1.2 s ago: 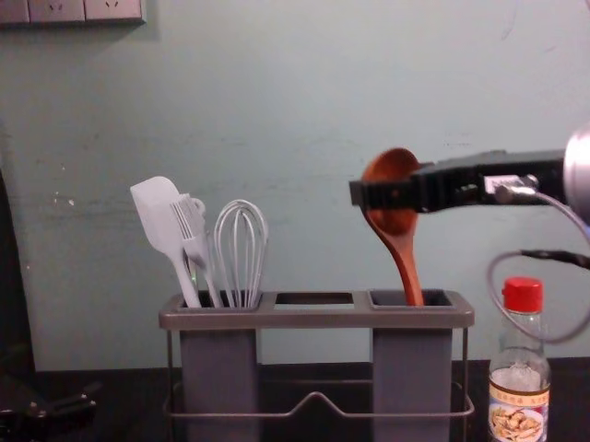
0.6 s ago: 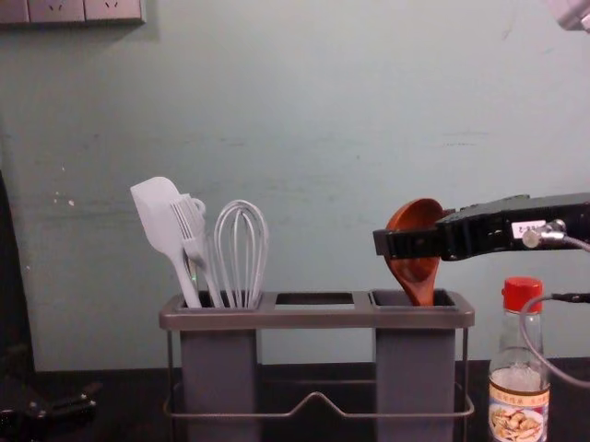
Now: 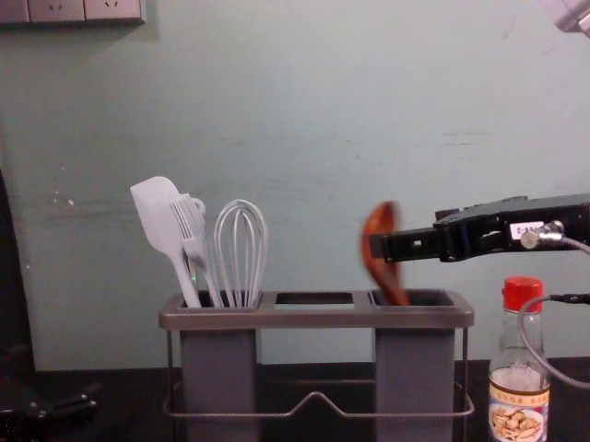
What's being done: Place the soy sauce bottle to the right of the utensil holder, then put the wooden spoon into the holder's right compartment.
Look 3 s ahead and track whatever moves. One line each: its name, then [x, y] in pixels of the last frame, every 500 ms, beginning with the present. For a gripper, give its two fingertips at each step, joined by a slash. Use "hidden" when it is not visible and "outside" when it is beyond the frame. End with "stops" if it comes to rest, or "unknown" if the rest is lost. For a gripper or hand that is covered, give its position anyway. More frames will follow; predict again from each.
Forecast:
wooden spoon: [394, 291] [384, 293] stops
robot's right gripper: [377, 247]/[440, 222] [378, 242]/[442, 216] [444, 194]/[523, 171] [558, 238]/outside outside [568, 421]/outside [565, 426]/outside

